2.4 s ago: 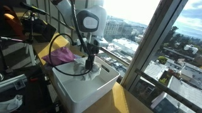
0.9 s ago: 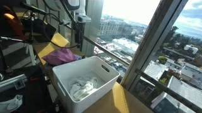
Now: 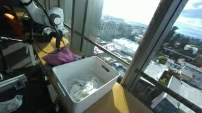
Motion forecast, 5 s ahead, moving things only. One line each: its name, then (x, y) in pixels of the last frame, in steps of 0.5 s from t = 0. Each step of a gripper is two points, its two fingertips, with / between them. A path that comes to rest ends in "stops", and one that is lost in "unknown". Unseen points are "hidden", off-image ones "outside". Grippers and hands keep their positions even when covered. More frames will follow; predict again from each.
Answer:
magenta cloth: (59, 56) (59, 60) (58, 60) (65, 56) (71, 50) (75, 34) (85, 14) hidden hidden hidden (95, 8)
black cloth: hidden hidden hidden hidden (73, 56) (77, 43) (89, 26) (105, 8) hidden hidden (100, 21)
purple checkered cloth: (64, 61) (64, 61) (64, 61) (66, 62) (70, 61) (73, 55) (80, 45) (91, 37) (106, 41) (100, 44) (85, 54)
gripper: (59, 51)/(59, 47) (57, 64)/(58, 60) (58, 64)/(58, 61) (63, 60)/(63, 59) (70, 51)/(70, 51) (73, 37)/(73, 36) (82, 17)/(82, 17) outside outside outside (94, 6)/(94, 6)

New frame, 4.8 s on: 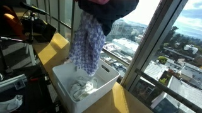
magenta cloth: (99, 0) (88, 19) (83, 36) (85, 44) (89, 51) (92, 67) (98, 72) (101, 70) stops
black cloth: (107, 11) (90, 35) (85, 49) (86, 57) (90, 65) (92, 76) (95, 79) (96, 78) stops
purple checkered cloth: (88, 43) (81, 67) (77, 72) (77, 76) (79, 80) (78, 81) (79, 80) stops
gripper: outside (85, 23)/(85, 23) (80, 38)/(80, 37) (84, 45)/(84, 45) (87, 51)/(87, 51) (91, 60)/(92, 58) (93, 53)/(95, 46) (78, 37)/(78, 32) (72, 43)/(72, 38) (69, 53)/(68, 48) (68, 59)/(67, 54)

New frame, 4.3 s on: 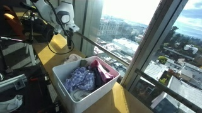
pale pink cloth: (73, 60) (73, 60) (73, 60) (73, 60) (70, 59) (78, 47) (83, 54) (87, 61) (89, 68) (88, 69) (87, 70)
gripper: (70, 49)/(70, 44) (68, 56)/(68, 51) (68, 63)/(68, 58) (66, 65)/(66, 62) (68, 56)/(68, 56) (77, 40)/(77, 40) (94, 29)/(94, 29) (98, 44)/(98, 43) (84, 66)/(85, 65) (84, 68)/(85, 64) (91, 39)/(91, 35)

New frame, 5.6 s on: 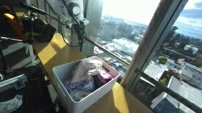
brown plush toy: hidden hidden hidden hidden hidden hidden (80, 41) (87, 41) (89, 55) (84, 66) (77, 72)
gripper: (80, 44)/(79, 39) (80, 54)/(79, 50) (78, 61)/(76, 57) (77, 66)/(76, 63) (76, 66)/(75, 64) (74, 61)/(74, 61) (73, 45)/(73, 45) (82, 35)/(82, 35) (84, 53)/(84, 53) (71, 76)/(71, 76) (64, 89)/(64, 89)

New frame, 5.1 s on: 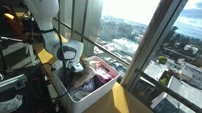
white cloth: (82, 91) (83, 90) (83, 90) (83, 90) (83, 90) (83, 90) (83, 90) (83, 90) (83, 90) (83, 91) (85, 97)
magenta cloth: (102, 73) (104, 73) (104, 73) (104, 73) (104, 73) (104, 73) (104, 73) (104, 73) (104, 73) (104, 74) (106, 78)
black cloth: (97, 79) (98, 79) (98, 79) (98, 79) (98, 79) (98, 79) (98, 79) (98, 79) (98, 79) (99, 80) (101, 86)
purple checkered cloth: (81, 83) (82, 82) (82, 82) (82, 82) (82, 82) (82, 82) (82, 82) (82, 83) (82, 84) (82, 85) (83, 92)
pale pink cloth: (86, 73) (89, 72) (88, 72) (88, 71) (88, 71) (88, 71) (88, 71) (89, 72) (90, 73) (90, 75) (92, 82)
brown plush toy: (76, 72) (80, 68) (88, 63) (80, 64) (80, 64) (80, 64) (80, 65) (81, 67) (81, 70) (82, 73) (82, 81)
white plastic basket: (85, 83) (86, 83) (86, 83) (86, 83) (86, 83) (86, 83) (86, 83) (86, 83) (86, 83) (86, 83) (87, 87)
gripper: (64, 89)/(64, 89) (70, 84)/(71, 81) (80, 67)/(82, 62) (84, 60)/(85, 53) (80, 55)/(81, 49) (78, 57)/(78, 51) (80, 61)/(79, 56) (82, 71)/(81, 66) (84, 73)/(84, 71) (85, 76)/(85, 75) (85, 88)/(85, 86)

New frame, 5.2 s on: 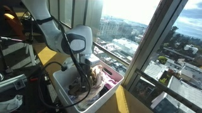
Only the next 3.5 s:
pale pink cloth: (92, 85) (92, 84) (91, 82) (90, 82) stops
brown plush toy: (82, 84) (81, 83) (82, 80) (81, 78) (73, 77) (70, 76) stops
gripper: (84, 90)/(84, 88) (81, 90)/(81, 86) (82, 85)/(82, 77) (82, 72)/(83, 65) (80, 58)/(81, 52) (79, 53)/(80, 47) stops

